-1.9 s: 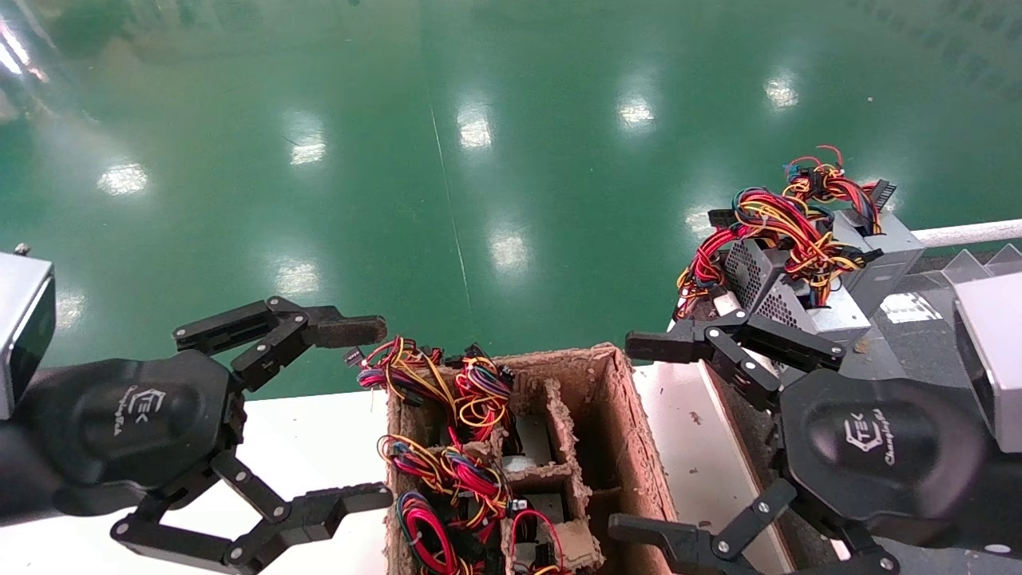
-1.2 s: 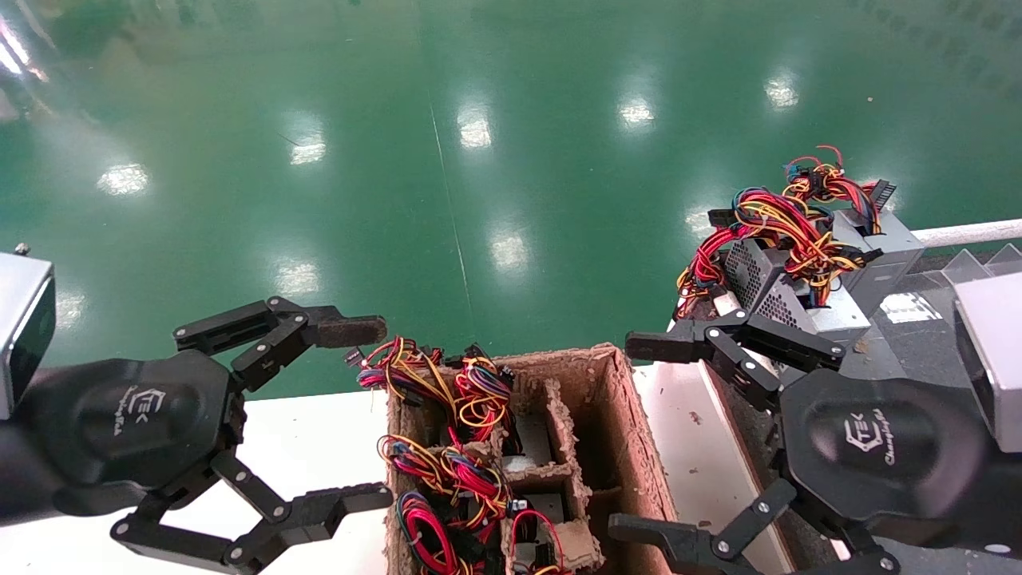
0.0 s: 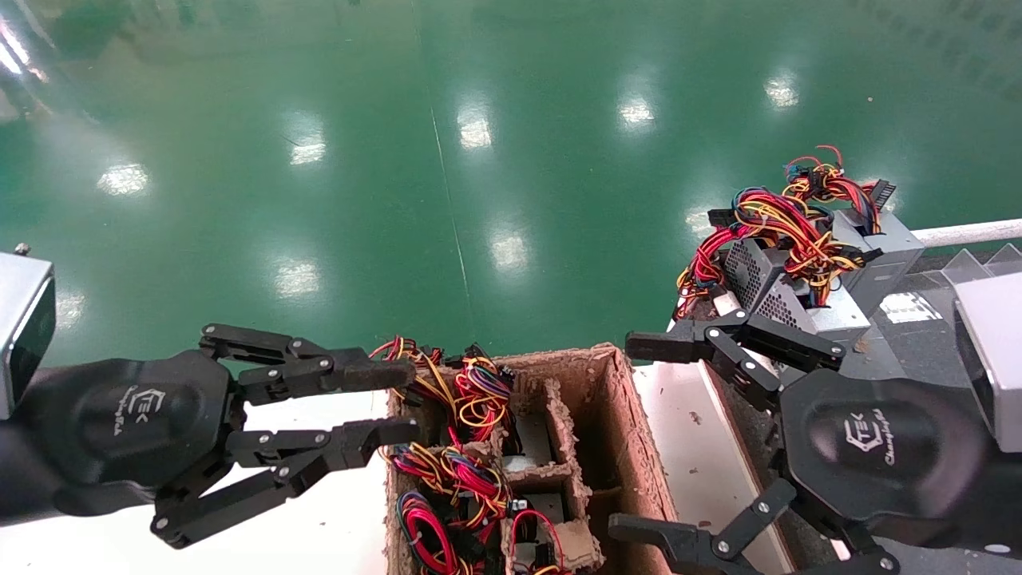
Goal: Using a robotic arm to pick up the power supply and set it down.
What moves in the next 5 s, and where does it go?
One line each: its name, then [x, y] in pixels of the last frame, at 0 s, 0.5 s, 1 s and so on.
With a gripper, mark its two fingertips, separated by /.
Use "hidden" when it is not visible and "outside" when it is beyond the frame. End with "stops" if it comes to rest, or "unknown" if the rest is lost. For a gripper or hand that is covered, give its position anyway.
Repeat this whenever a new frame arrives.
grey power supply with bundled wires: [546, 546] [546, 546] [546, 546] [546, 546] [546, 546] [546, 546] [546, 546] [545, 548] [540, 551] [545, 546] [600, 479]
robot's left gripper: [413, 439]/[412, 365] [419, 410]/[418, 391] [419, 404]/[419, 396] [419, 410]/[418, 390] [413, 439]/[412, 366] [397, 477]/[398, 339] [385, 496]/[388, 328] stops
robot's right gripper: [616, 524]/[625, 379] [616, 524]/[625, 379] [616, 524]/[625, 379] [616, 524]/[625, 379] [611, 540]/[620, 404] outside/[600, 513] outside/[574, 534] outside/[554, 557] outside outside [625, 470]/[626, 457]

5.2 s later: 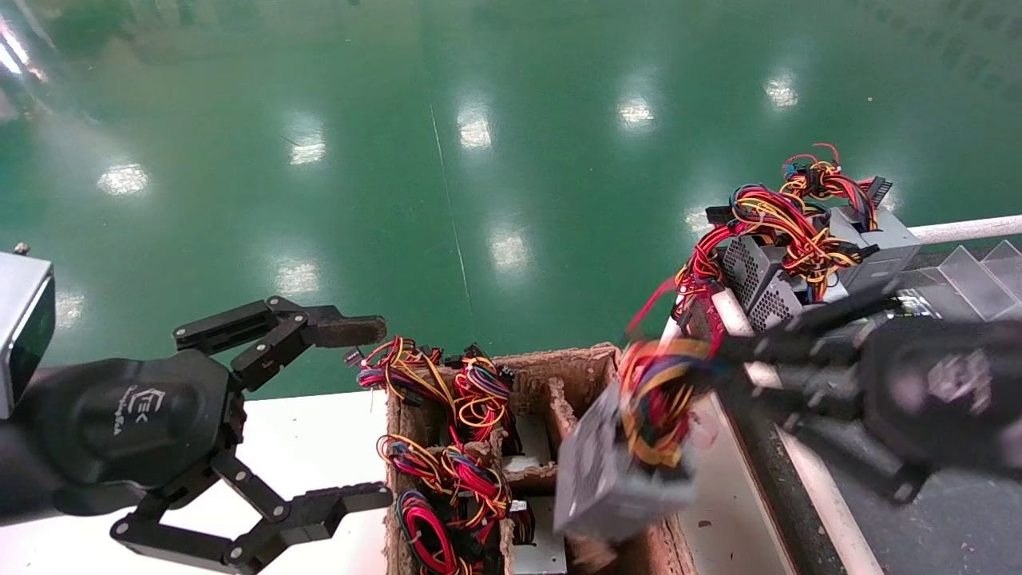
grey power supply with bundled wires: [632, 438] [792, 268] [866, 287] [894, 371] [906, 363] [911, 354] [888, 336] [867, 298] [862, 293] [871, 296] [874, 297]
robot's right gripper: [673, 387]/[675, 375] [856, 205]/[861, 195] [962, 214]/[969, 205] [1001, 281]/[1006, 272] outside [977, 284]/[983, 278] [941, 263]/[947, 256] [892, 230]/[897, 224] [873, 222]/[878, 216] [878, 246]/[893, 228] [901, 214]/[942, 169]

